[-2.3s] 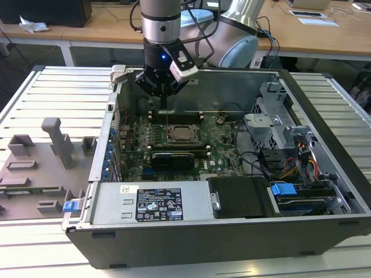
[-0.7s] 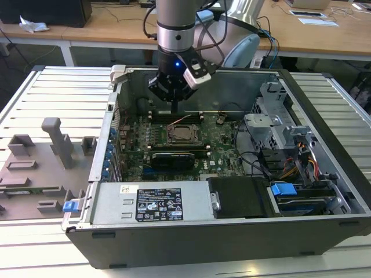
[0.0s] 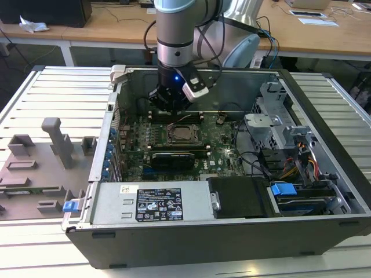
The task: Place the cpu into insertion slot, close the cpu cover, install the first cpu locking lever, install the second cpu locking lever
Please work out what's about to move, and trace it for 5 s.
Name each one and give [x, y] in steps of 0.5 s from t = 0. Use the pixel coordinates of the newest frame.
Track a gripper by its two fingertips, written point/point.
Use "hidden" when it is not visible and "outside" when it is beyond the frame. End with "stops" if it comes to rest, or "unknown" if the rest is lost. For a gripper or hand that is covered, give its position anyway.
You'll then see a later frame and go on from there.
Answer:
gripper: [174, 121]/[174, 121] [174, 123]/[174, 123] [174, 122]/[173, 122] [175, 122]/[175, 122] [177, 123]/[177, 123] [181, 124]/[181, 124] [182, 125]/[182, 125] stops

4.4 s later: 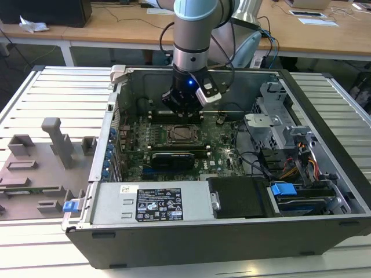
gripper: [185, 123]/[184, 123] [185, 124]/[185, 124] [185, 127]/[185, 127] [185, 130]/[185, 130] [186, 128]/[185, 128] [186, 124]/[186, 124] [186, 121]/[186, 121] [187, 118]/[186, 118] [187, 115]/[187, 115] stops

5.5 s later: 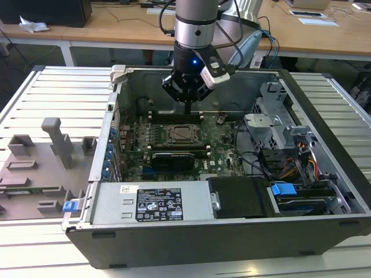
gripper: [187, 113]/[187, 113] [187, 114]/[187, 114] [188, 117]/[187, 117] [188, 119]/[188, 119] [188, 122]/[188, 122] [188, 125]/[188, 125] [188, 129]/[188, 129] [188, 131]/[188, 131] [188, 132]/[188, 132] stops

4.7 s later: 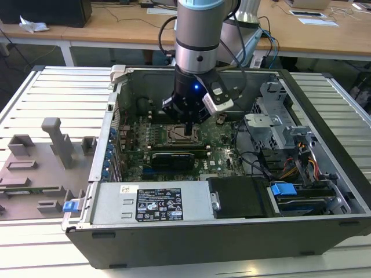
gripper: [188, 134]/[188, 134] [188, 135]/[188, 135] [188, 137]/[188, 137] [188, 138]/[187, 138] [187, 140]/[186, 140] [186, 141]/[186, 141] [185, 143]/[185, 143] [184, 143]/[184, 143] [180, 144]/[180, 144] [176, 145]/[176, 145] [172, 146]/[172, 146]

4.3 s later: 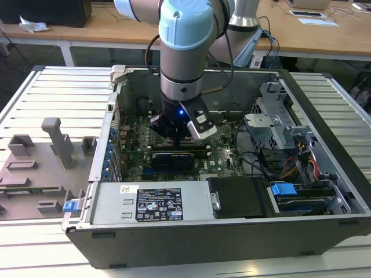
gripper: [177, 145]/[177, 145] [173, 146]/[173, 146] [168, 146]/[168, 146] [165, 144]/[165, 144] [165, 143]/[165, 143] [165, 140]/[165, 140] [172, 139]/[172, 139] [179, 138]/[179, 138] [184, 138]/[184, 138] [184, 134]/[184, 134] [185, 125]/[185, 125]

